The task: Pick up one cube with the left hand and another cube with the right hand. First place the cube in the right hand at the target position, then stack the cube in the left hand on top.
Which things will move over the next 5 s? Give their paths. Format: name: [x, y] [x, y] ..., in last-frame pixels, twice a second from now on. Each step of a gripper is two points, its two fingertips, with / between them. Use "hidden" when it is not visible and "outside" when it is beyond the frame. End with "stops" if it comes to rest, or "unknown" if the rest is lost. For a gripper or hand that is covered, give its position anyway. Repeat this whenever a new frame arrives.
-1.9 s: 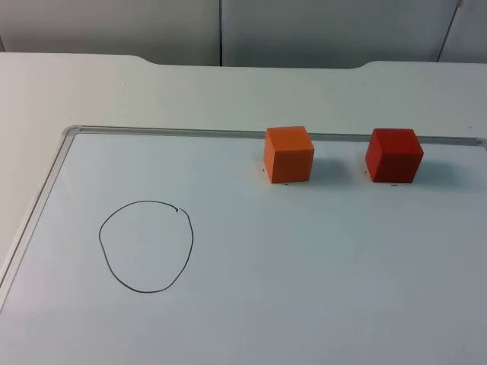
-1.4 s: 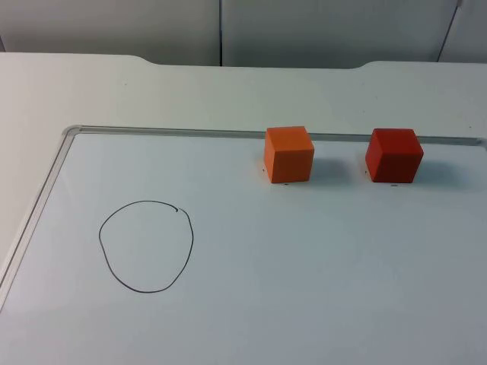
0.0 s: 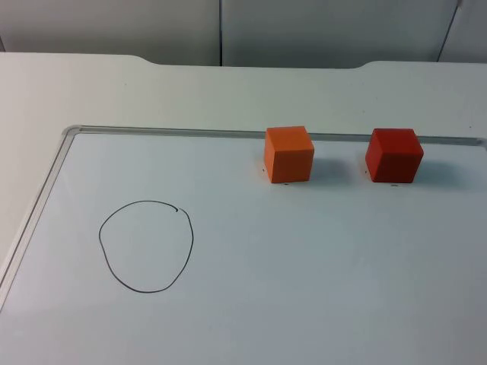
red cube: [394, 155] [394, 155] [394, 155] [394, 155] [394, 155] [394, 155] [396, 155] [400, 154] [436, 42] hidden hidden
right gripper: outside outside outside [377, 74]/[471, 76] [364, 135]/[451, 139] [357, 151]/[436, 158] [363, 151]/[430, 158] [375, 149]/[427, 154] [410, 33]/[472, 36] outside outside

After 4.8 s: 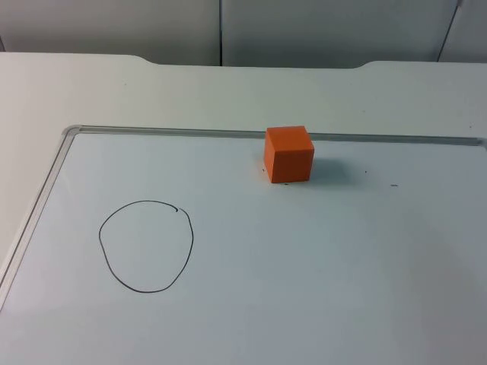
orange cube: [289, 154] [289, 154] [289, 154] [289, 154] [289, 154] [289, 154] [289, 154] [289, 154] [289, 154] [289, 154] [279, 151]
left gripper: outside outside outside outside outside outside [236, 132]/[320, 132] [240, 141]/[323, 136] [243, 153]/[324, 144] [243, 160]/[318, 153] [253, 157]/[304, 155]

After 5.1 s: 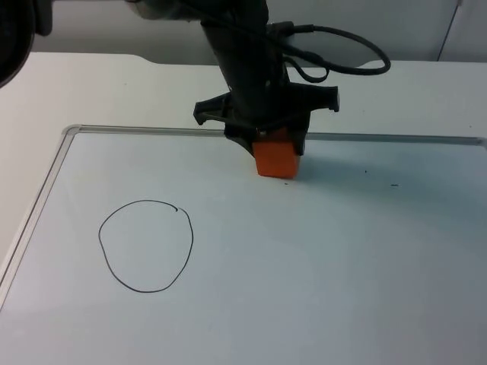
red cube: hidden hidden hidden hidden hidden hidden [247, 0] [187, 78] [160, 178] [157, 205] [152, 221]
orange cube: [277, 151] [288, 53] hidden hidden hidden hidden hidden hidden hidden hidden hidden
left gripper: [256, 156]/[301, 154] [262, 56]/[318, 59] outside outside outside outside outside outside outside outside outside
right gripper: outside outside outside outside outside outside outside [160, 83]/[214, 57] [137, 186]/[180, 162] [136, 215]/[175, 190] [131, 232]/[170, 205]

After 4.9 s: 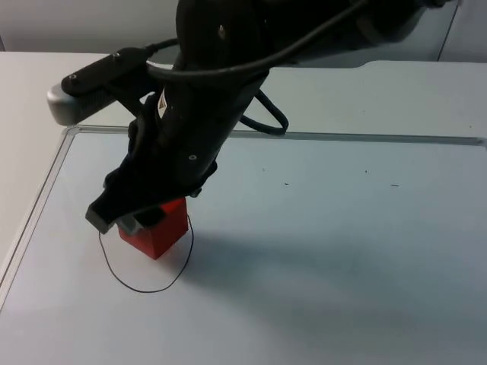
red cube: [153, 220] [148, 224] [148, 228] stops
orange cube: hidden hidden hidden hidden hidden hidden hidden hidden hidden [71, 94] [103, 141]
left gripper: outside outside outside outside outside outside outside outside outside [50, 75]/[108, 108] [86, 125]/[136, 156]
right gripper: [132, 231]/[171, 205] [128, 236]/[167, 209] [128, 241]/[167, 213] [129, 243]/[167, 215] [120, 212]/[170, 179] [106, 160]/[175, 120] [91, 108]/[180, 60] outside outside outside outside

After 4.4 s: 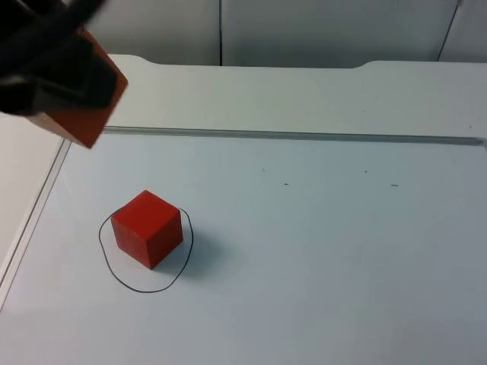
orange cube: [65, 85] [97, 132] [129, 178] [131, 191] [126, 194] [134, 193] [137, 192] [138, 194] [139, 196] stops
left gripper: [43, 65]/[103, 99] [79, 115]/[130, 146] [114, 165]/[158, 193] [117, 180]/[159, 207] [113, 184]/[155, 212] [119, 183]/[160, 210] [122, 180]/[163, 208] [124, 183]/[164, 210] [121, 181]/[172, 209] [105, 132]/[199, 164] [93, 2]/[196, 25]

